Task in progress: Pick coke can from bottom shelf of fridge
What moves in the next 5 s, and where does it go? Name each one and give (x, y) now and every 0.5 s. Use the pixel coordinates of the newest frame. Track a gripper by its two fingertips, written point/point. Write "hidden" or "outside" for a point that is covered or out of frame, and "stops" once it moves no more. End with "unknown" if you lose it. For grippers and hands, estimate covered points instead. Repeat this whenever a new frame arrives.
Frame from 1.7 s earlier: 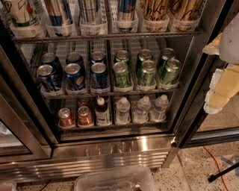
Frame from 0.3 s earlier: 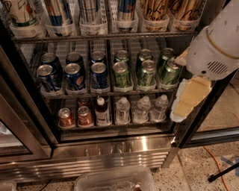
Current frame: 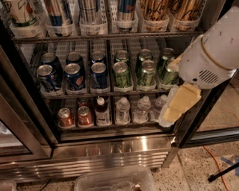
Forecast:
gripper: (162, 124)/(168, 66) (143, 130)/(159, 76) (118, 132)/(146, 87) (102, 140)/(124, 99) (92, 149)/(114, 109) (86, 159)/(110, 119) (82, 160)/(111, 122) (80, 158)/(114, 123) (79, 159)/(114, 124) (78, 161)/(114, 126) (78, 158)/(114, 125)

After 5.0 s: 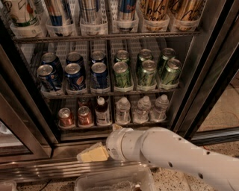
gripper: (78, 158)/(114, 125) (81, 152)/(114, 114) (82, 150)/(113, 111) (81, 149)/(112, 111) (79, 149)/(110, 113) (72, 152)/(102, 116) (69, 153)/(99, 117) (68, 155)/(97, 118) (61, 162)/(92, 126) (54, 166)/(85, 130) (51, 164)/(84, 129)

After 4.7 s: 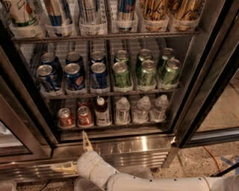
gripper: (51, 168)/(83, 132) (51, 162)/(84, 128) (51, 156)/(85, 124) (52, 151)/(86, 120) (52, 150)/(87, 119) (59, 141)/(78, 124) (58, 141)/(78, 124) (55, 145)/(82, 122) (56, 143)/(79, 123) (59, 140)/(78, 124) (61, 137)/(78, 123)

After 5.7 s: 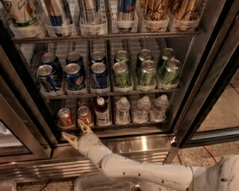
red coke can: (66, 118) (65, 117) (65, 117) (64, 118) (63, 118) (63, 118) (63, 117) (63, 115) (65, 116) (70, 127) (78, 136)
gripper: (62, 133)/(79, 120) (56, 125)/(73, 112) (55, 124)/(72, 112) (54, 123)/(70, 111) (53, 122)/(68, 110) (53, 122)/(67, 109) (53, 120)/(67, 108) (53, 119)/(67, 106) (55, 121)/(69, 106) (61, 133)/(75, 116) (69, 144)/(82, 125)

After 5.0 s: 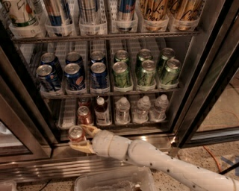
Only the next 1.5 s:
red coke can: (78, 136) (85, 145) (90, 154) (98, 159)
gripper: (69, 144)/(82, 125) (76, 154)/(88, 134) (82, 163)/(93, 141) (89, 170)/(101, 146)

